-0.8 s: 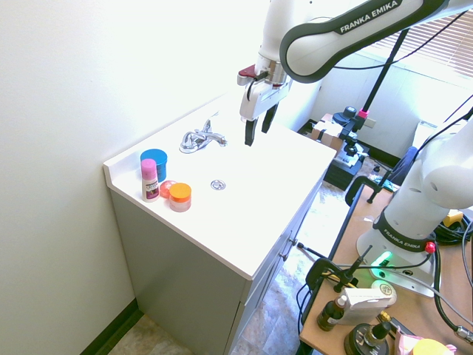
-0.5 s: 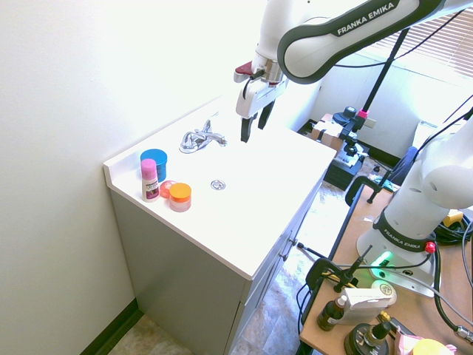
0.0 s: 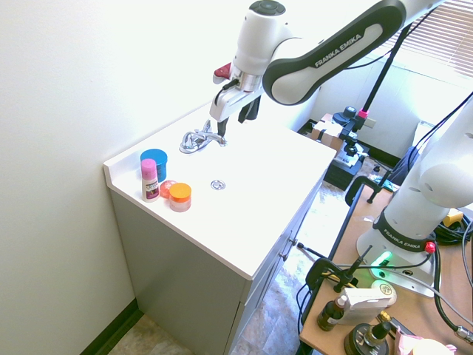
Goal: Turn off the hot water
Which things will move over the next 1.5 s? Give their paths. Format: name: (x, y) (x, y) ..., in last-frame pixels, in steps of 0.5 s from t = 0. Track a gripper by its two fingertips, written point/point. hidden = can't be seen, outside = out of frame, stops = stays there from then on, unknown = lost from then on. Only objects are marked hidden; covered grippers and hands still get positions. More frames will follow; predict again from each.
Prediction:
robot gripper: (221, 137)/(241, 123) (205, 134)/(226, 120) (195, 137)/(216, 124) (186, 141)/(207, 129)

